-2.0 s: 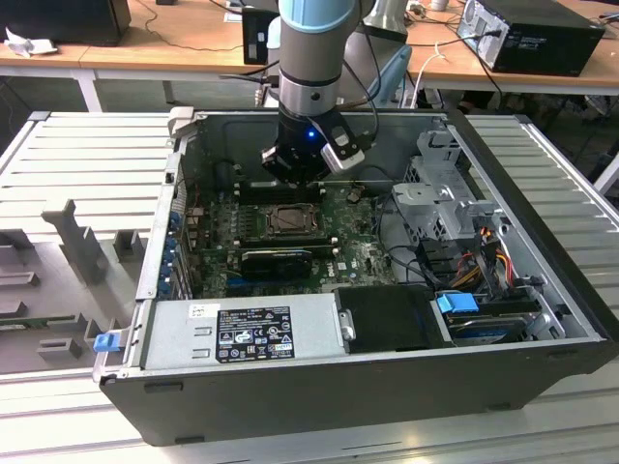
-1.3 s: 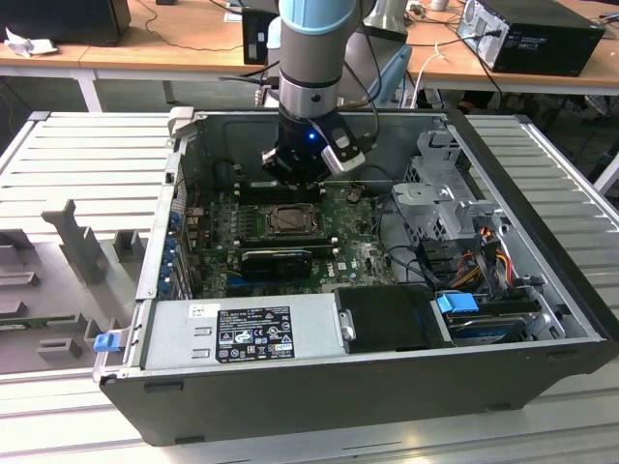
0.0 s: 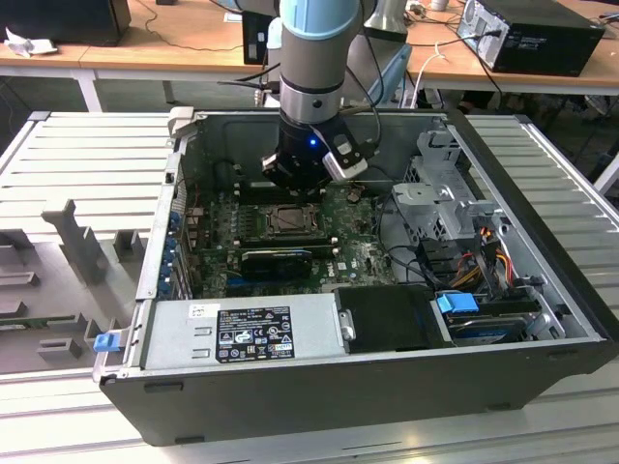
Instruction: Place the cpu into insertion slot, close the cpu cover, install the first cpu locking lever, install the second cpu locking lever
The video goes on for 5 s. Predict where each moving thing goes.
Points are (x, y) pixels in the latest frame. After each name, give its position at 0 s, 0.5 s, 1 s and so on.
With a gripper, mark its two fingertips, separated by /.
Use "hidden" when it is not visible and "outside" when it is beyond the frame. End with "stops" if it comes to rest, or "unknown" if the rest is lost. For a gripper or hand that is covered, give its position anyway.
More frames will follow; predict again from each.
gripper: (301, 206)/(300, 206) (301, 202)/(301, 202) (301, 200)/(301, 200) (302, 202)/(301, 202) (303, 206)/(302, 206) (303, 207)/(303, 207) (303, 205)/(303, 205) (305, 213)/(304, 213) (306, 222)/(305, 222) (296, 224)/(295, 224) (288, 227)/(288, 227)

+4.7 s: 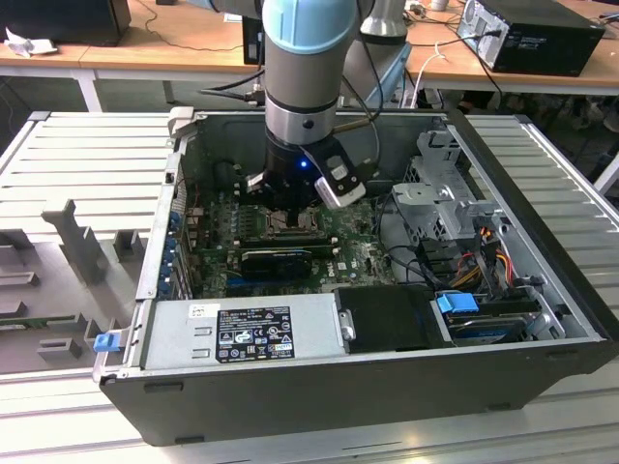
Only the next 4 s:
gripper: (293, 224)/(292, 224) (287, 230)/(286, 230) (280, 234)/(279, 234) (273, 236)/(273, 236) (268, 236)/(268, 236) (266, 238)/(266, 238) (264, 235)/(264, 235) (264, 235)/(264, 235) (264, 228)/(264, 228)

